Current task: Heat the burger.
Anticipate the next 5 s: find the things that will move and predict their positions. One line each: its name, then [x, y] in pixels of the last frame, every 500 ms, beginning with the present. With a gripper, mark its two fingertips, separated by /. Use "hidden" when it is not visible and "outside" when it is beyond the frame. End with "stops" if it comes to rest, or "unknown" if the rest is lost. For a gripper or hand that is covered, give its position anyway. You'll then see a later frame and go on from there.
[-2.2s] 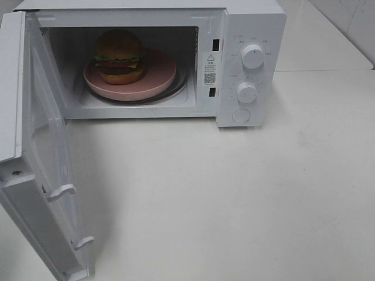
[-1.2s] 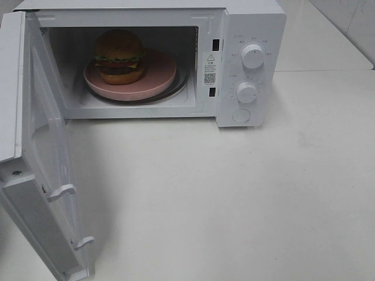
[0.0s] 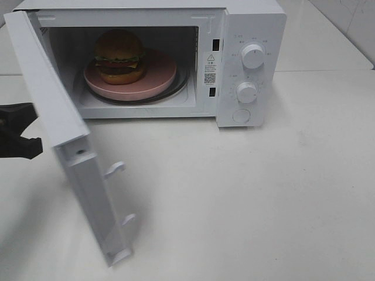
white microwave door: [69, 132] [121, 88] [124, 76] [124, 76] [124, 73] stops
left gripper: [33, 107]/[36, 114] [86, 86]/[88, 93] [132, 64]/[134, 70] [167, 54]/[170, 60] [193, 50]/[196, 55] [212, 48]/[215, 52] [206, 56]/[209, 60] [189, 74]/[192, 78] [168, 113]/[172, 117] [116, 155]/[121, 159] outside

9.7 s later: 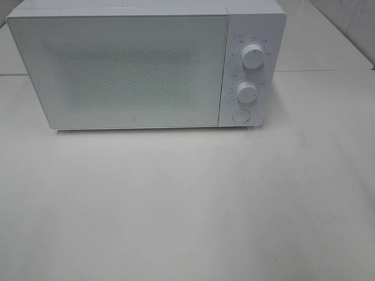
right gripper: outside [352, 54]/[354, 46] [326, 47]/[330, 40] [320, 80]/[329, 77] [292, 98]/[317, 101] [273, 102]/[306, 105] [251, 94]/[285, 96] [234, 102]/[270, 104] [230, 86]/[267, 88] [227, 86]/[262, 88] [228, 88]/[263, 89]

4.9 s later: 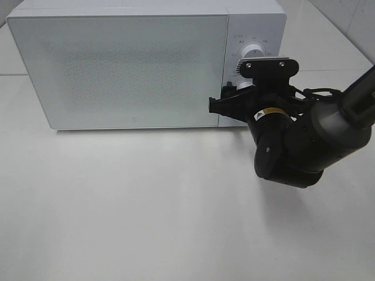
right gripper: [229, 87]/[264, 88] [228, 90]/[260, 90] [236, 91]/[256, 92] [236, 90]/[256, 94] [240, 86]/[253, 99] [244, 83]/[249, 101] [246, 83]/[246, 102] [247, 83]/[244, 102] [249, 82]/[245, 104] [252, 82]/[246, 110] [247, 80]/[247, 104]

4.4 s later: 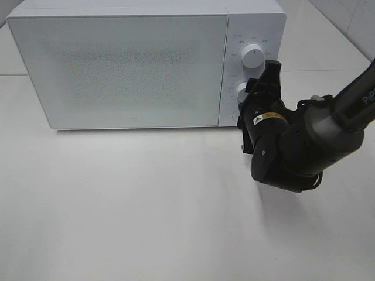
right gripper: [253, 82]/[246, 111] [248, 81]/[247, 105] [244, 79]/[248, 99] [240, 78]/[249, 93] [216, 137]/[222, 135] [253, 163]/[257, 157] [284, 173]/[287, 168] outside outside outside outside

